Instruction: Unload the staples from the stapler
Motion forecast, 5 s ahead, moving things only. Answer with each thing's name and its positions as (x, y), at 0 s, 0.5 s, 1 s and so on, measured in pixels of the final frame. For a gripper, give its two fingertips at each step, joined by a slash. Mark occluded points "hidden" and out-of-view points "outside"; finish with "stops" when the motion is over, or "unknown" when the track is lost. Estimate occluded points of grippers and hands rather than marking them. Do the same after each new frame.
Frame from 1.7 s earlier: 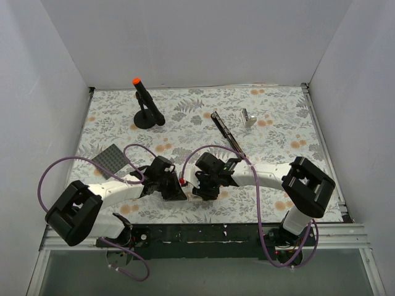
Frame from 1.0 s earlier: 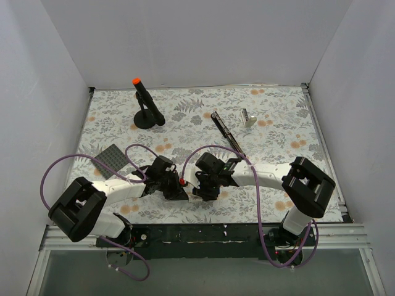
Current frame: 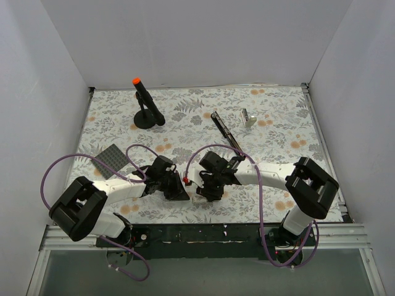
robot's left gripper: (189, 198)/(190, 198) (189, 198)/(190, 198) (180, 187)/(181, 186) (183, 198)/(186, 197) (182, 197)/(186, 195) (173, 194)/(179, 187) (169, 204)/(176, 196) (174, 204)/(181, 197) (177, 204)/(183, 199) (179, 202)/(183, 199) (180, 202)/(182, 200)
robot's right gripper: (208, 200)/(209, 195) (208, 203)/(208, 198) (203, 195)/(204, 190) (206, 199)/(207, 193) (200, 198)/(202, 193) (192, 201)/(195, 196) stops

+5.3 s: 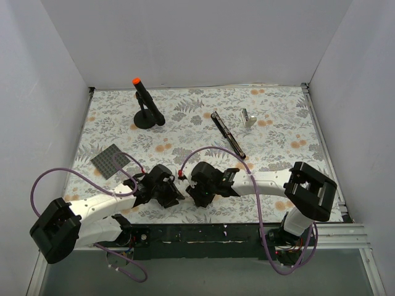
robot's left gripper: (178, 202)/(183, 197) (176, 200)/(184, 193) (174, 197)/(183, 189) (159, 154)/(180, 155) (175, 180)/(178, 203) (183, 187)/(180, 208) (189, 189)/(184, 207) (188, 193)/(185, 208) (188, 196)/(185, 207) (188, 198)/(186, 206) (187, 200)/(186, 207)
robot's right gripper: (196, 204)/(199, 199) (202, 205)/(204, 200) (205, 205)/(208, 200) (209, 198)/(212, 193) (219, 193)/(222, 189) (222, 191)/(226, 186) stops

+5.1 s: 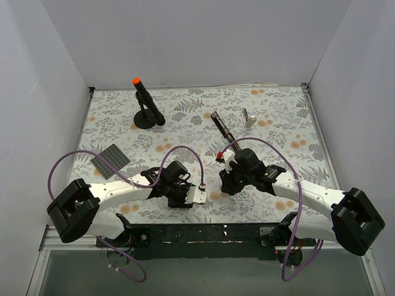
robot's left gripper: (187, 200)/(186, 208) (189, 196)/(189, 207) (175, 165)/(192, 179) (149, 169)/(163, 160) (159, 192)/(167, 182) (166, 200)/(172, 192) (172, 201)/(175, 197) (173, 202)/(177, 198) stops
robot's right gripper: (222, 189)/(225, 185) (222, 189)/(225, 185) (218, 193)/(221, 188) (207, 203)/(208, 197) (198, 206)/(198, 200) (196, 206)/(196, 200) stops

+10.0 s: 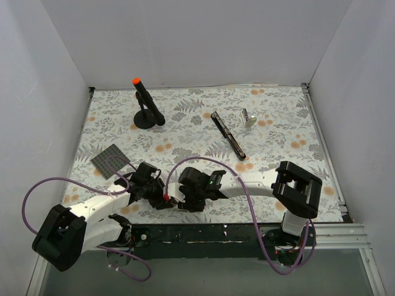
robot's left gripper: (172, 205)/(176, 202) (173, 204)/(176, 201) (163, 197)/(175, 187) (138, 172)/(154, 156) (134, 174)/(149, 160) (136, 180)/(150, 166) stops
robot's right gripper: (190, 210)/(190, 204) (191, 207)/(191, 201) (197, 205)/(198, 199) (192, 200)/(196, 180) (177, 198)/(182, 179) (181, 210)/(184, 190) (182, 216)/(185, 199) (180, 216)/(181, 203) (180, 213)/(181, 202) (180, 209)/(181, 201) (176, 204)/(178, 197)

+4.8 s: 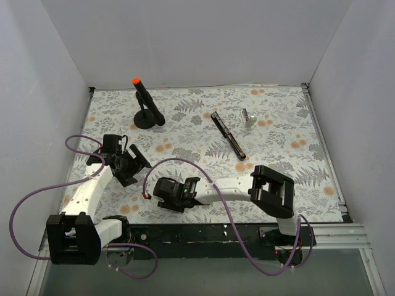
robot's left gripper: (137, 180)/(151, 167) (137, 181)/(151, 167) (137, 181)/(151, 167) (142, 182)/(152, 171) (165, 208)/(165, 207) (169, 205)/(169, 204) stops
robot's right gripper: (177, 206)/(179, 198) (175, 203)/(177, 196) (177, 206)/(180, 195) (176, 197)/(179, 190) (182, 190)/(183, 189) (181, 197)/(181, 196) (178, 198)/(179, 197) (176, 200)/(177, 199) stops

